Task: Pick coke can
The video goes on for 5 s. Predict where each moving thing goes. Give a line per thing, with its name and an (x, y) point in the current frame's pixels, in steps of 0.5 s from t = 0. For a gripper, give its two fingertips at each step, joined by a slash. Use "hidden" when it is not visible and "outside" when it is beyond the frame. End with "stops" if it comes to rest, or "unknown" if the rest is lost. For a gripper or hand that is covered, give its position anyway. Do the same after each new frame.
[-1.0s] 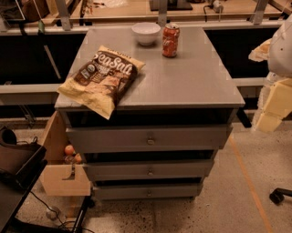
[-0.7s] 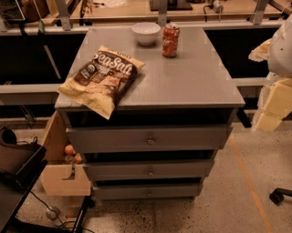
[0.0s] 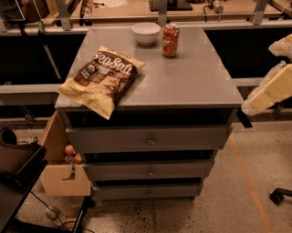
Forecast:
robot gripper: (245, 111)/(270, 49) (224, 81)/(257, 42) (200, 51)/(237, 25) (198, 44)/(240, 20) (189, 42)/(231, 20) (174, 40)/(215, 19) (165, 40)/(203, 20) (158, 43)/(194, 27) (153, 41)/(187, 29) (155, 36)/(180, 28) (157, 33)/(172, 29)

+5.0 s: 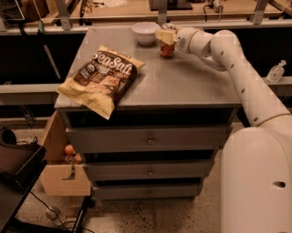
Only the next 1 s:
red coke can: (168, 40) (168, 39) (171, 34)
robot gripper: (157, 33)/(172, 29) (158, 31)/(172, 27) (160, 25)/(175, 21)

